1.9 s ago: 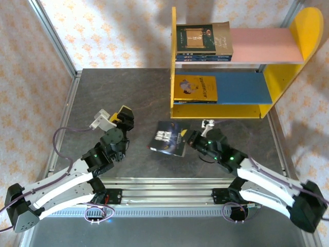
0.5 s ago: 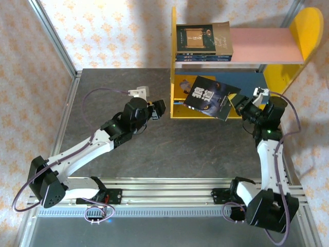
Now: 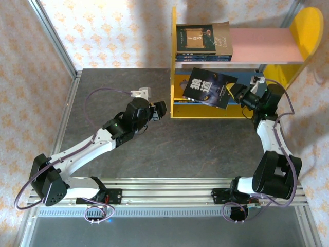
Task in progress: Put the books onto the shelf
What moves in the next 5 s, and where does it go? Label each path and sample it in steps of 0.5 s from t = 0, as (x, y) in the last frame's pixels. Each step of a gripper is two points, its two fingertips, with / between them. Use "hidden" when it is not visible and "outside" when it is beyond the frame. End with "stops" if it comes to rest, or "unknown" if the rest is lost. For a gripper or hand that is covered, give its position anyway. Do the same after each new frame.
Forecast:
black book with white title: (210, 88) (209, 84) (203, 82) (198, 84) (197, 86) stops
robot's right gripper: (228, 86)/(228, 87) (226, 81)/(226, 82) (220, 78)/(220, 79) (214, 79)/(215, 79) (213, 81)/(213, 81) (212, 81)/(213, 82) (211, 79)/(213, 82) (212, 77)/(217, 82) (211, 81)/(216, 85) stops

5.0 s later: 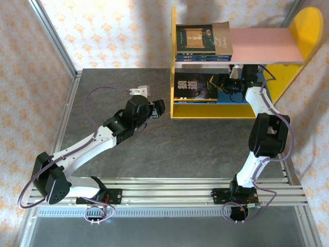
robot's right gripper: (210, 81)/(215, 84) (209, 83)/(216, 88) (211, 88)/(217, 92) (214, 90)/(216, 91) (215, 91)/(216, 92) (212, 90)/(217, 93) (215, 89)/(220, 91) (213, 90)/(218, 92) (213, 90)/(217, 92) (213, 89)/(217, 91) (212, 92)/(217, 95)

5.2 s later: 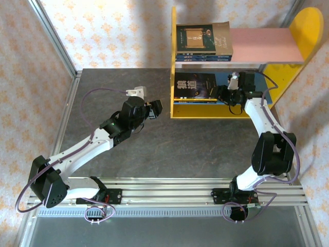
robot's left gripper: (148, 103)/(159, 102) (148, 103)/(158, 102) (148, 104)/(158, 103) (142, 102)/(153, 101) (127, 91)/(147, 91) (88, 94)/(110, 90) (82, 118)/(102, 113) (89, 118)/(108, 114) (93, 116)/(111, 112) stops
robot's right gripper: (212, 94)/(217, 97) (212, 94)/(217, 97) (212, 95)/(217, 98) (222, 96)/(230, 100) (233, 107)/(251, 116) (241, 109)/(259, 119) (240, 112)/(257, 122) (237, 116)/(255, 124) (232, 119)/(250, 125) (226, 117)/(242, 122) (218, 115)/(234, 118)

